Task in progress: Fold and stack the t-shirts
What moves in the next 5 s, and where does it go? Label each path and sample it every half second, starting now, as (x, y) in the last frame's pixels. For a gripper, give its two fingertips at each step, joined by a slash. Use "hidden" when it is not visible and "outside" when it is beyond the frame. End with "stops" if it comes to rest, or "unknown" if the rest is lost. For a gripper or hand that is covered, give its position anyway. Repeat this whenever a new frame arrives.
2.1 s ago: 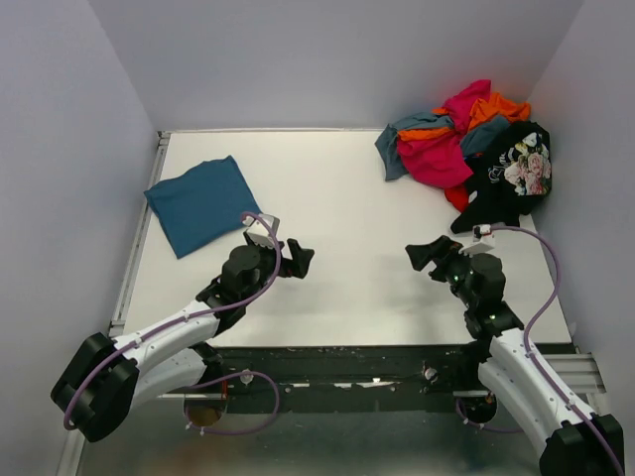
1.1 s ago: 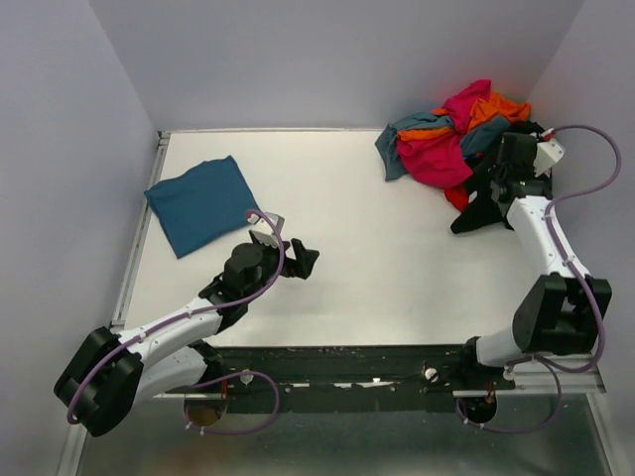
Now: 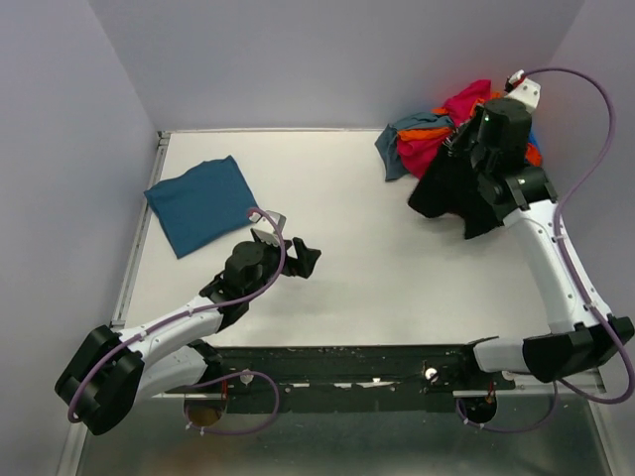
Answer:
black floral t-shirt: (463, 181) (401, 201) (371, 252) (365, 263) (366, 262) (367, 261) (367, 225) (356, 197) (341, 246) (338, 250) (335, 251)
red t-shirt: (466, 193) (477, 217) stops
robot's left gripper: (293, 241)/(319, 250) (289, 237)/(316, 246) (292, 242)/(318, 250) (310, 229)/(333, 234) (318, 230)/(339, 233) (320, 226)/(320, 226) (289, 143)/(289, 143) (238, 112)/(238, 112) (248, 208)/(248, 208) (213, 208)/(213, 208) (212, 208)/(212, 208)
robot's right gripper: (465, 127)/(465, 127) (455, 111)/(490, 123) (399, 227)/(421, 230) (390, 243)/(401, 244) (396, 243)/(396, 243) (405, 232)/(405, 232) (438, 130)/(438, 130) (427, 149)/(427, 149) (383, 247)/(397, 250) (400, 274)/(412, 278) (406, 288)/(406, 289)

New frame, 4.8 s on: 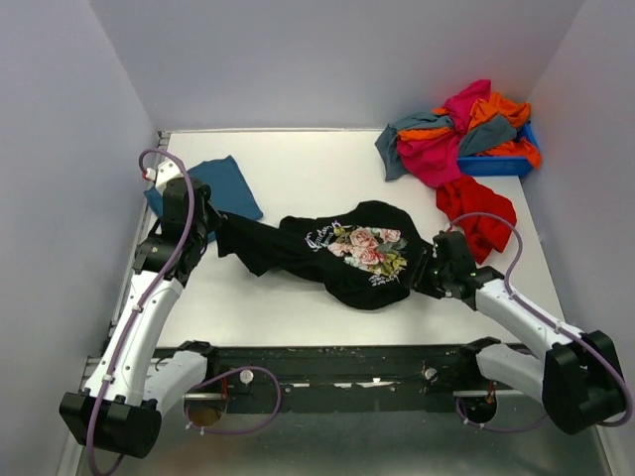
black floral t-shirt: (335, 252) (333, 250) (335, 245) (334, 245) (330, 243) (330, 243) (331, 244) (331, 245) (341, 239) stops
robot's left gripper: (212, 208)/(212, 208) (211, 204)/(211, 204) (217, 202)/(217, 202) (213, 201)/(213, 201) (207, 203)/(207, 203) (180, 202)/(180, 202) (200, 212)/(200, 212) (216, 207)/(216, 207) (238, 220)/(238, 220) (215, 218)/(234, 206) (220, 256)/(235, 247)
robot's right gripper: (405, 283)/(416, 288) (419, 257)/(419, 257) (418, 232)/(434, 238) (420, 270)/(436, 276) (416, 278)/(416, 278) (464, 240)/(464, 240) (439, 260)/(439, 260) (458, 231)/(458, 231) (472, 214)/(472, 214) (460, 219)/(460, 219) (454, 219)/(454, 219)

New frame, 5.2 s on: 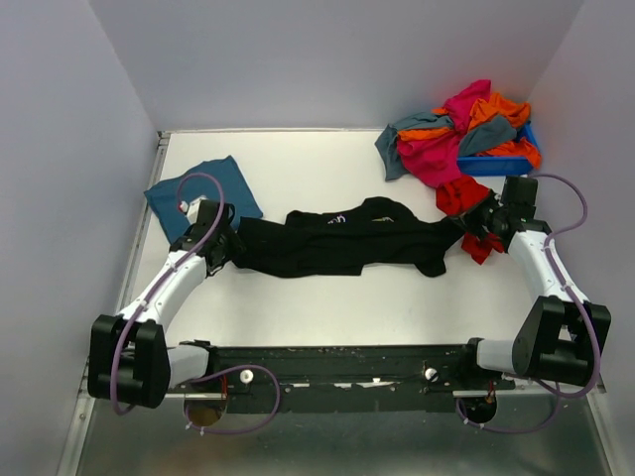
black floral t-shirt: (345, 241) (345, 241) (345, 241) (345, 241) (345, 241) (345, 241) (345, 241) (346, 240) (341, 233) (330, 193) (311, 186)
robot's left gripper: (223, 256)/(238, 248) (228, 259)/(241, 252) (220, 258)/(236, 247) (221, 267)/(236, 256) (231, 262)/(234, 260) (225, 251)/(225, 251) (227, 252)/(232, 249) (232, 255)/(232, 255) (223, 192)/(223, 192) (168, 86)/(168, 86) (53, 81)/(53, 81)
robot's right gripper: (453, 218)/(453, 218) (451, 217)/(451, 217) (451, 216)/(451, 216) (450, 217)/(450, 217) (449, 217)/(449, 217) (449, 217)/(449, 217) (449, 217)/(449, 217) (449, 217)/(449, 217) (456, 193)/(456, 193) (477, 123)/(477, 123) (539, 121)/(539, 121)

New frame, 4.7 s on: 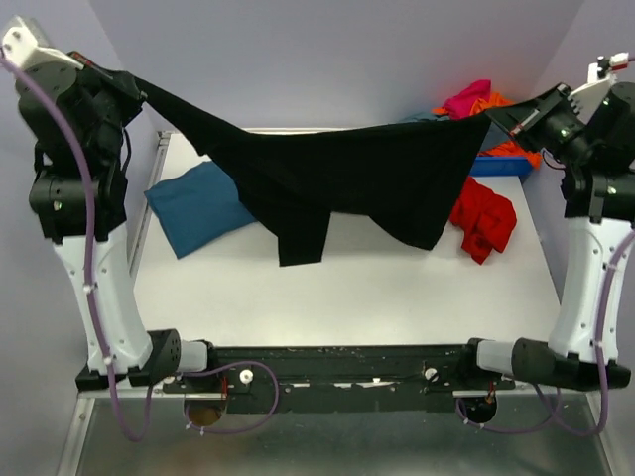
black floral t-shirt: (332, 174) (293, 196) (316, 160) (319, 132) (310, 135) (315, 171) (324, 211) (308, 143) (310, 149) (319, 181) (327, 213)
robot's left gripper: (125, 72)/(125, 72) outside (178, 86)/(178, 86) outside (187, 78)/(187, 78) (104, 57)/(104, 57) (91, 20)/(91, 20) outside (139, 2)/(139, 2) (165, 77)/(165, 77) (173, 203)/(173, 203)
robot's right gripper: (490, 111)/(490, 111) (580, 108)/(580, 108) (462, 126)/(462, 126) (499, 58)/(499, 58) (471, 131)/(471, 131) (512, 111)/(512, 111) (524, 80)/(524, 80) (470, 81)/(470, 81) (464, 102)/(464, 102) (462, 150)/(462, 150) (474, 235)/(474, 235)

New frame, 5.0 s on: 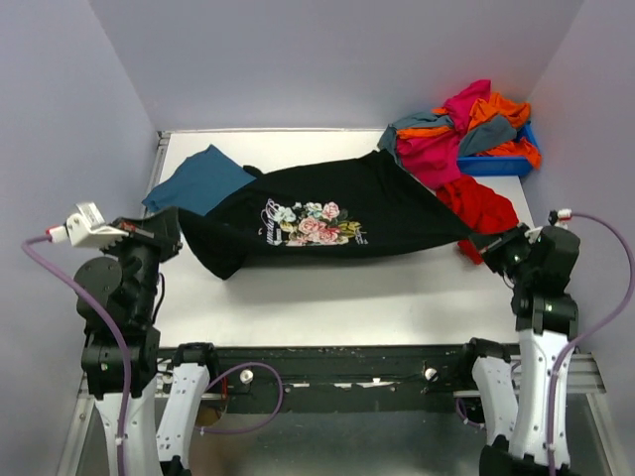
black floral t-shirt: (327, 213) (325, 225) (322, 236) (322, 233) stops
robot's left gripper: (173, 204)/(173, 204) (195, 244)/(195, 244) (204, 229)/(204, 229) (204, 219)/(204, 219) (207, 211)/(207, 211) (190, 200)/(210, 181) (206, 179)/(206, 179) (207, 189)/(207, 189) (192, 184)/(192, 184) (198, 165)/(201, 162) (210, 189)/(220, 177)
robot's right gripper: (474, 236)/(474, 236) (458, 265)/(458, 265) (455, 236)/(455, 236) (447, 225)/(447, 225) (442, 217)/(442, 217) (421, 210)/(433, 222) (405, 232)/(405, 232) (403, 238)/(403, 238) (407, 236)/(407, 236) (414, 235)/(425, 242) (441, 255)/(451, 265)

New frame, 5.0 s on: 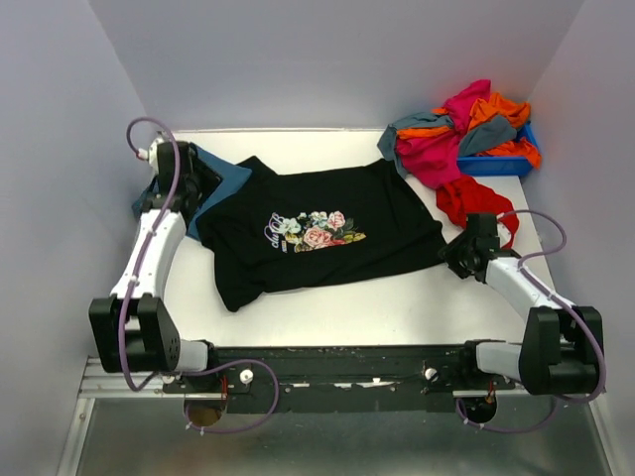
black floral t-shirt: (322, 230) (327, 234) (332, 238) (336, 241) (337, 239) (337, 236) stops
robot's left gripper: (209, 188)/(220, 176) (208, 231)/(217, 217) (211, 249)/(221, 236) (213, 251)/(222, 240) (219, 236)/(219, 236) (225, 201)/(225, 201) (226, 206)/(240, 197) (220, 236)/(232, 228) (224, 273)/(233, 266) (224, 281)/(233, 273) (213, 277)/(220, 267)
robot's right gripper: (441, 255)/(451, 265) (446, 259)/(446, 259) (462, 276)/(462, 276) (471, 287)/(471, 287) (472, 284)/(472, 284) (471, 287)/(471, 287) (445, 260)/(460, 276) (346, 237)/(361, 238) (314, 240)/(328, 236) (313, 243)/(325, 240) (316, 246)/(328, 243)

